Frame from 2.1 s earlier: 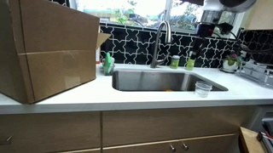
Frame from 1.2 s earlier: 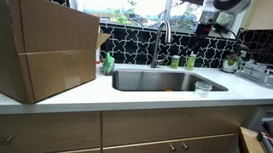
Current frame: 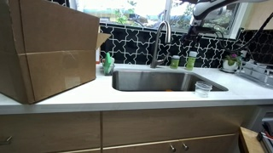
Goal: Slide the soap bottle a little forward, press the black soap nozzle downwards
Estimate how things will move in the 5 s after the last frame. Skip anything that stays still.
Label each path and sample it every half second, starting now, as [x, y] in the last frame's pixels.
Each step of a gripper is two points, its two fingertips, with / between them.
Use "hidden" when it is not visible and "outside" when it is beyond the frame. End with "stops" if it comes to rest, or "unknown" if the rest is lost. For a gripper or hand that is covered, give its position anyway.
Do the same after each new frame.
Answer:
gripper: [193, 48]/[183, 48] [187, 53]/[177, 52] [185, 49]/[175, 48] [182, 50]/[175, 50] [179, 51]/[177, 51] [179, 51]/[177, 51] [179, 51]/[177, 51] [179, 52]/[178, 51] [181, 52]/[179, 52] [182, 52]/[180, 52] [185, 52]/[178, 52]

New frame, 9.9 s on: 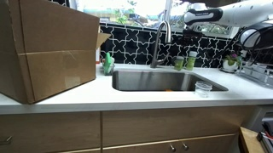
gripper: [183, 50]/[183, 50] [182, 50]/[182, 50] [182, 51]/[182, 51] [182, 51]/[182, 51] [182, 50]/[182, 50] [182, 50]/[182, 50] [182, 50]/[182, 50] [182, 50]/[181, 50] [182, 47]/[181, 47] [187, 43]/[180, 41] [194, 38]/[184, 35]

